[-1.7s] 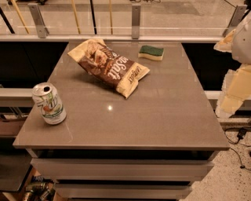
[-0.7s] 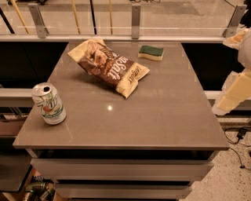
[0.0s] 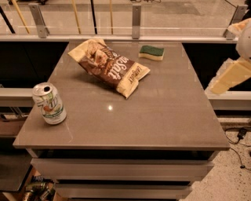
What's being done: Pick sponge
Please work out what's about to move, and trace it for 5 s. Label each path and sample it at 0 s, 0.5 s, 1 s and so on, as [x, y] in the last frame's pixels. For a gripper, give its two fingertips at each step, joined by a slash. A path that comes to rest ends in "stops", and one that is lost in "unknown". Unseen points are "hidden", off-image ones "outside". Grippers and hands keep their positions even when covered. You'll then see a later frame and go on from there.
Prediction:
robot gripper: [209, 93]/[229, 29] [206, 81]/[229, 22] [204, 73]/[228, 20] [202, 69]/[227, 19] [199, 65]/[224, 17] [196, 60]/[221, 14] [196, 57]/[221, 14] [195, 55]/[220, 16] [191, 55]/[215, 19] [187, 55]/[208, 21] [184, 57]/[203, 25]

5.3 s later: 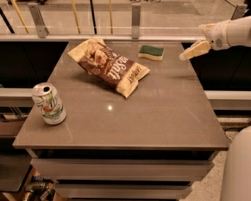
robot gripper: [182, 58]/[200, 27] [179, 59]/[195, 30] [176, 61]/[190, 33] [173, 61]/[186, 33] [168, 61]/[180, 34] [166, 62]/[177, 35] [164, 63]/[175, 36] [162, 63]/[173, 35] [161, 63]/[171, 36] [159, 64]/[170, 37] [158, 64]/[169, 38]

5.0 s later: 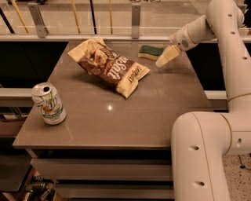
green and yellow sponge: [151, 53] [151, 53] [151, 53] [150, 53] [150, 53] [146, 55] [144, 57] [144, 57] [143, 55] [144, 50] [145, 43]
robot gripper: [158, 64]/[169, 38] [157, 65]/[169, 39] [156, 65]/[166, 41] [153, 66]/[163, 43] [151, 66]/[160, 46] [150, 66]/[155, 51] [150, 64]/[153, 54] [150, 64]/[152, 53] [149, 62]/[151, 51] [152, 57]/[154, 46] [153, 51]/[155, 40]

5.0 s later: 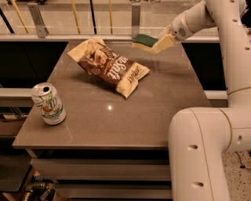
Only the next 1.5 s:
green and yellow sponge: [145, 43] [145, 34] [144, 26] [144, 19]
robot gripper: [153, 51]/[155, 40] [153, 42]/[155, 31] [152, 35]/[155, 23] [153, 28]/[155, 16]

